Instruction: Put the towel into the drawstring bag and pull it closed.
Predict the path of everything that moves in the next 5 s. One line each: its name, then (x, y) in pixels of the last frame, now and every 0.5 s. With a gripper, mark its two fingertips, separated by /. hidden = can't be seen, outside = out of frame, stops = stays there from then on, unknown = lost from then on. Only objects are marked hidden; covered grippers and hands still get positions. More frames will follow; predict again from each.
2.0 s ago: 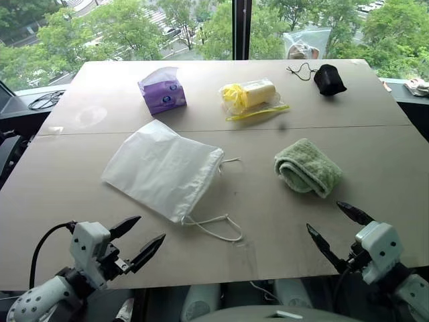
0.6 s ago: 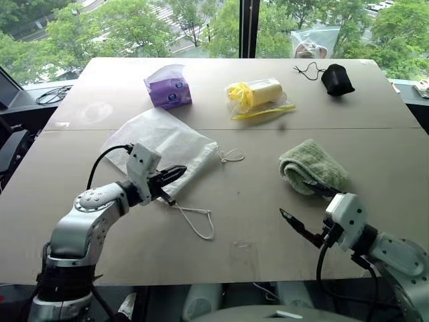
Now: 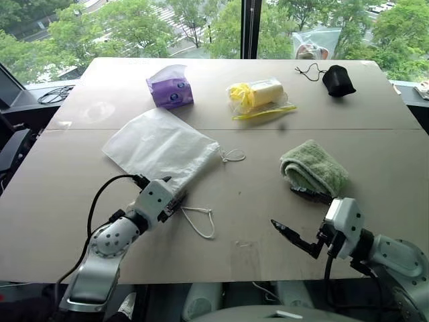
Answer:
white drawstring bag: (160, 153) (160, 153) (166, 151) (174, 148) (182, 150) (194, 145) (189, 130) (168, 126) (159, 127) (151, 129) (165, 135)
folded green towel: (312, 168) (312, 168) (311, 168) (309, 167) (288, 170) (252, 175) (226, 165) (206, 153) (198, 153) (190, 154) (202, 151)
left gripper: (172, 176)/(187, 191) (174, 159)/(191, 174) (182, 158)/(193, 168) (196, 159)/(199, 164) (208, 164)/(208, 166) (223, 162)/(223, 165) (234, 161)/(234, 164) (229, 174)/(229, 176) (221, 174)/(221, 176) (212, 174)/(212, 176) (233, 173)/(233, 175)
right gripper: (271, 219)/(290, 188) (274, 216)/(293, 185) (285, 200)/(298, 179) (298, 179)/(304, 171) (285, 173)/(290, 169) (248, 175)/(253, 170) (221, 165)/(225, 160) (209, 153)/(212, 150) (202, 157)/(204, 154) (195, 162)/(197, 158) (206, 153)/(209, 149)

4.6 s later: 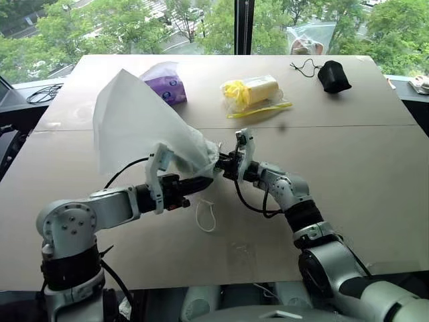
white drawstring bag: (150, 131) (169, 136) (185, 137) (192, 118) (212, 123) (202, 135) (200, 135) (200, 136) (198, 138) (189, 142) (180, 146)
folded green towel: (192, 153) (205, 151) (219, 149) (232, 150) (251, 146) (240, 159) (240, 151) (240, 155) (235, 163) (225, 162) (215, 161)
left gripper: (213, 178)/(213, 180) (237, 171)/(237, 174) (253, 163)/(253, 165) (237, 146)/(237, 148) (233, 119)/(233, 122) (221, 152)/(221, 155) (221, 147)/(221, 151) (224, 147)/(224, 150) (226, 153)/(226, 155) (230, 161)/(230, 164) (234, 170)/(234, 173)
right gripper: (198, 160)/(200, 156) (208, 151)/(211, 147) (221, 146)/(226, 142) (245, 154)/(259, 147) (257, 159)/(276, 137) (244, 173)/(260, 157) (242, 167)/(254, 155) (239, 173)/(253, 156) (233, 180)/(250, 158) (224, 174)/(236, 158) (214, 168)/(221, 159)

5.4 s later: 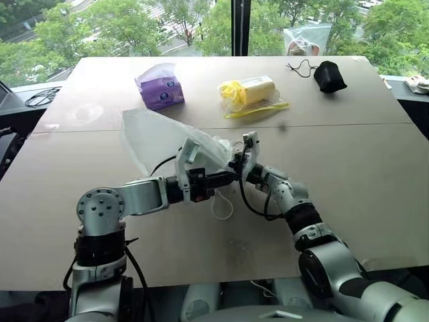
white drawstring bag: (174, 145) (193, 85) (194, 77) (190, 104) (202, 116) (222, 121) (212, 121) (202, 121) (198, 120) stops
folded green towel: (211, 156) (225, 113) (227, 92) (222, 97) (228, 118) (235, 137) (231, 136) (228, 136) (224, 136) (214, 139) (212, 142)
left gripper: (239, 174)/(239, 176) (243, 132)/(243, 134) (261, 110)/(262, 113) (265, 118)/(266, 121) (254, 134)/(255, 137) (239, 145)/(239, 148) (232, 139)/(232, 142) (226, 133)/(226, 136) (215, 130)/(215, 132) (195, 125)/(195, 127) (194, 137)/(195, 140)
right gripper: (212, 161)/(216, 156) (231, 123)/(236, 116) (235, 106)/(243, 98) (235, 109)/(244, 100) (237, 129)/(245, 118) (241, 146)/(254, 129) (233, 146)/(248, 132) (226, 146)/(241, 134) (230, 149)/(246, 137) (244, 155)/(260, 142) (242, 151)/(254, 142)

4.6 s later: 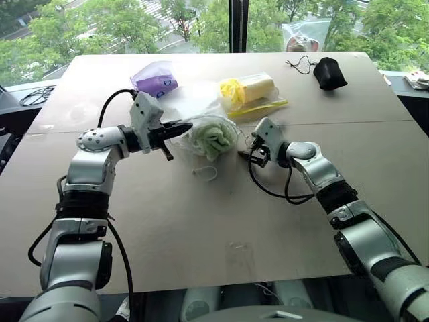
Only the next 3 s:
white drawstring bag: (196, 117) (197, 121) (199, 124) (201, 117) (203, 72) (238, 75) (246, 116)
folded green towel: (212, 138) (212, 143) (211, 148) (211, 138) (205, 72) (242, 105) (249, 120)
left gripper: (193, 123)/(193, 126) (195, 140)/(195, 143) (196, 157)/(198, 160) (178, 141)/(180, 144) (108, 13)/(112, 16) (85, 41)/(89, 45) (129, 101)/(132, 105)
right gripper: (237, 152)/(253, 140) (243, 151)/(254, 142) (249, 150)/(254, 145) (261, 127)/(264, 124) (302, 23)/(304, 20) outside (311, 168)/(313, 164)

